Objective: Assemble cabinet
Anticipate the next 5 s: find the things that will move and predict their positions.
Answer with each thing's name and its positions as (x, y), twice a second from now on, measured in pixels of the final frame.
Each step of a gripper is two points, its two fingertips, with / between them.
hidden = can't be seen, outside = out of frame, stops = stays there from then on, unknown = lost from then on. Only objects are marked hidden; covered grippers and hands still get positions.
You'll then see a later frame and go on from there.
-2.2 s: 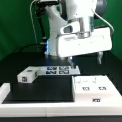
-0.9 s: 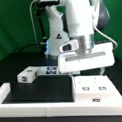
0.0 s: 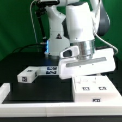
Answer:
white two-door cabinet body: (94, 91) (93, 90) (91, 86) (90, 83) (91, 81) (92, 81) (92, 82) (93, 84) stops
gripper: (82, 88)/(96, 85) (88, 87)/(89, 87) (86, 78)/(86, 78) (85, 65)/(86, 65) (86, 64)/(86, 64) (88, 59)/(88, 59) (89, 55)/(90, 55) (91, 53)/(91, 53) (82, 55)/(98, 52) (50, 63)/(71, 61) (35, 64)/(56, 62)

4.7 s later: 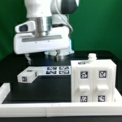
white rectangular cabinet top: (29, 74) (29, 74) (29, 74) (29, 74) (29, 74) (29, 74) (29, 74) (34, 69) (52, 52) (71, 44) (76, 42)
gripper: (37, 64)/(58, 61) (35, 64)/(56, 62) (24, 64)/(44, 63) (22, 65)/(42, 65) (18, 69)/(36, 69) (20, 72)/(38, 72) (21, 75)/(36, 75) (25, 72)/(38, 72) (44, 52)/(59, 51) (62, 44)/(79, 44) (65, 43)/(82, 43)

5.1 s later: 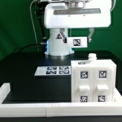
white two-door cabinet body: (93, 84) (93, 84) (93, 84) (93, 84) (94, 85) (94, 85) (94, 84) (96, 84) (97, 84) (96, 83) (96, 83)
white rectangular cabinet top: (77, 42) (89, 45) (93, 50) (95, 52) (95, 54) (95, 55) (95, 55) (95, 55) (96, 55) (99, 54) (98, 54)
gripper: (69, 43)/(87, 43) (80, 47)/(99, 46) (82, 50)/(101, 49) (83, 54)/(102, 53) (84, 56)/(103, 55) (84, 56)/(103, 55) (84, 56)/(104, 55) (88, 56)/(106, 55) (91, 57)/(106, 56) (97, 56)/(102, 56) (101, 55)/(99, 57)

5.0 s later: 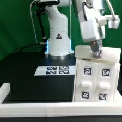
white two-door cabinet body: (96, 83) (93, 84) stops
white rectangular cabinet top: (98, 54) (95, 55) (95, 55) (95, 55) (94, 55) (93, 56) (92, 56) stops
gripper: (101, 55)/(99, 57) (102, 52)/(99, 54) (101, 50)/(101, 51) (96, 47)/(107, 46) (92, 48)/(119, 44) (85, 49)/(112, 43) (82, 49)/(109, 43) (85, 51)/(113, 45) (83, 49)/(112, 44) (82, 49)/(110, 44) (78, 50)/(105, 47)

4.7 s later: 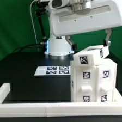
white two-door cabinet body: (93, 84) (94, 84) (94, 84) (95, 84) (96, 84) (96, 84) (96, 83) stops
white rectangular cabinet top: (91, 55) (92, 56) (93, 56) (94, 56) (96, 55) (97, 55) (96, 55) (96, 55) (95, 55) (96, 56) (96, 56)
gripper: (78, 50)/(105, 46) (80, 52)/(107, 49) (86, 55)/(105, 53) (90, 53)/(106, 53) (92, 54)/(105, 54) (96, 53)/(101, 54) (100, 53)/(97, 55) (100, 52)/(93, 56) (102, 52)/(92, 56) (103, 44)/(91, 47) (98, 46)/(101, 45)

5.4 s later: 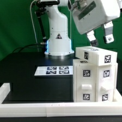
white two-door cabinet body: (95, 83) (95, 83) (95, 83) (95, 83) (94, 83) (92, 84) (91, 84) (93, 83) stops
white rectangular cabinet top: (96, 56) (96, 56) (96, 56) (96, 56) (96, 56) (94, 56) (92, 56) (91, 56) (91, 55) (92, 55) (94, 55)
gripper: (96, 46)/(108, 42) (85, 48)/(112, 41) (82, 49)/(111, 42) (84, 51)/(109, 46) (81, 55)/(103, 50) (79, 56)/(100, 51) (81, 55)/(99, 52) (83, 55)/(102, 52) (83, 54)/(101, 51) (87, 54)/(101, 51) (92, 54)/(98, 52)

